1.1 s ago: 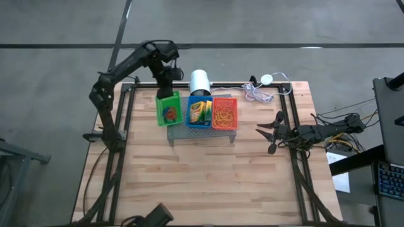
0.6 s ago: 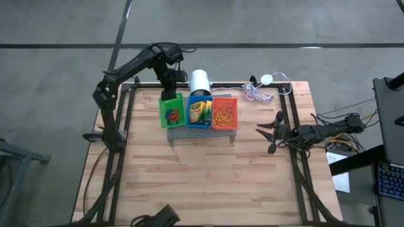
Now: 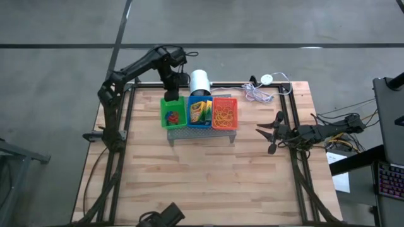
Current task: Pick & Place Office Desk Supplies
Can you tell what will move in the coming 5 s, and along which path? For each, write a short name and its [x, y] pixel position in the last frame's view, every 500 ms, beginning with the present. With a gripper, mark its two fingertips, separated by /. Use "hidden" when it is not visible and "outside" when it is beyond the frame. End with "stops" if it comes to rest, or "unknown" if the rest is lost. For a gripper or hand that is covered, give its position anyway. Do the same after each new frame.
robot's left gripper: [177, 100]/[177, 100] [181, 100]/[181, 101] [180, 99]/[180, 102] [178, 98]/[178, 104] [176, 92]/[177, 98] [181, 86]/[182, 96] [174, 109]/[175, 119] [161, 115]/[162, 124] [155, 120]/[155, 130] [158, 124]/[158, 133] [160, 128]/[160, 137]

